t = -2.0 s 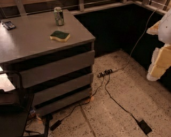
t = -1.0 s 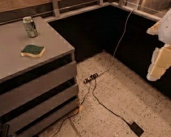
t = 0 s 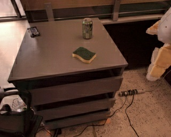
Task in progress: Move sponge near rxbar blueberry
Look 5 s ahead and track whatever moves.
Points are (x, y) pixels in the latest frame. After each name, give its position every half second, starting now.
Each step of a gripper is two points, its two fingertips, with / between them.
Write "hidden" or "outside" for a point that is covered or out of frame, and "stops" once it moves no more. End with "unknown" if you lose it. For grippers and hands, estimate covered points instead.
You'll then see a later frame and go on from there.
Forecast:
green and yellow sponge: (84, 55) (90, 62) (105, 72) stops
robot gripper: (146, 32)/(150, 79) (146, 32)/(150, 79) (147, 32)/(150, 79) (146, 34)/(149, 79) (143, 39)/(145, 78) (137, 42)/(138, 79) (127, 45)/(125, 82) (119, 48)/(114, 84) (118, 50)/(112, 87) (116, 53)/(110, 89) (114, 56)/(108, 86)

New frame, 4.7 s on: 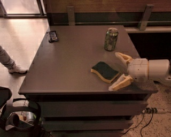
green and yellow sponge: (105, 72) (104, 70) (104, 69) (103, 68) (102, 65) (98, 60) (89, 49) (74, 34) (69, 28) (70, 27) (71, 28)
robot gripper: (115, 54)/(110, 89) (113, 57)/(108, 84) (110, 60)/(106, 80) (108, 62)/(105, 76) (107, 60)/(104, 74) (104, 54)/(100, 68) (95, 43)/(89, 56) (80, 29)/(72, 41) (75, 24)/(67, 36) (75, 23)/(67, 34) (76, 24)/(68, 33)

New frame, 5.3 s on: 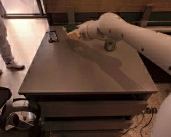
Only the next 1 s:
green and yellow sponge: (72, 29) (72, 32) (73, 35)
robot gripper: (77, 26)/(68, 34) (77, 29)/(68, 37) (77, 32)/(69, 39)

